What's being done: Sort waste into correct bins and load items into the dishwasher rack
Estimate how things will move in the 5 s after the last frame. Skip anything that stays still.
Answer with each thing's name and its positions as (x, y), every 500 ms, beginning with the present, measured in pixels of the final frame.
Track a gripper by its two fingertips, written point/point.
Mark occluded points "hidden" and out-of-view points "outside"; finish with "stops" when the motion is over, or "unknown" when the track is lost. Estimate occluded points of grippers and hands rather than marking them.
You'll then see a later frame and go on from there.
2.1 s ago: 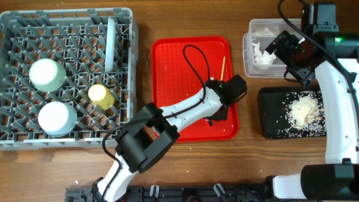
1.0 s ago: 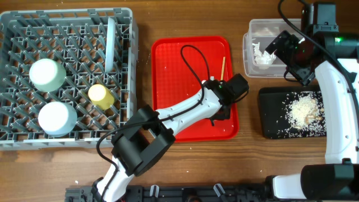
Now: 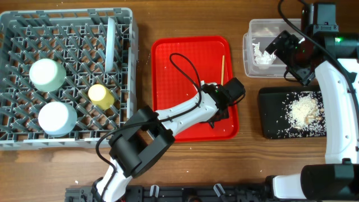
wooden chopstick: (222, 85) (222, 85) (222, 85) (222, 85) (222, 85) (222, 85) (222, 85) (222, 85) (222, 85) (219, 85) (208, 84)
robot's left gripper: (211, 115)/(212, 115) (202, 114)/(202, 114) (180, 92)/(180, 92) (169, 81)/(169, 81) (137, 63)/(137, 63) (116, 57)/(116, 57) (123, 62)/(123, 62) (171, 62)/(193, 61) (215, 95)/(232, 100) (217, 94)/(223, 96) (210, 99)/(210, 99)

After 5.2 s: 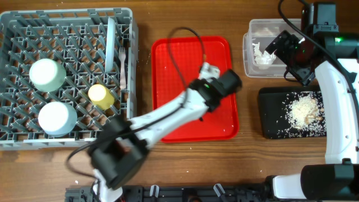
wooden chopstick: (204, 84) hidden hidden (127, 77) hidden hidden hidden hidden hidden hidden hidden
robot's left gripper: (197, 93)/(197, 93) (140, 74)/(140, 74) (128, 60)/(128, 60) (121, 62)/(121, 62) (114, 85)/(138, 80) (95, 135)/(127, 125) (90, 144)/(121, 137) (94, 113)/(122, 111) (84, 105)/(113, 103) (85, 110)/(113, 105) (85, 110)/(113, 105)

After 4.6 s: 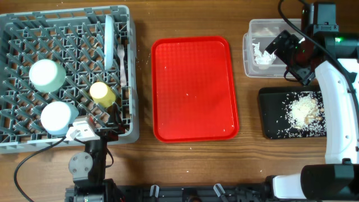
robot's right gripper: (273, 50)/(296, 72) (273, 50)/(296, 72) (286, 48)/(311, 73) (254, 88)/(278, 92) (249, 102)/(272, 98) (253, 104)/(283, 101) stops

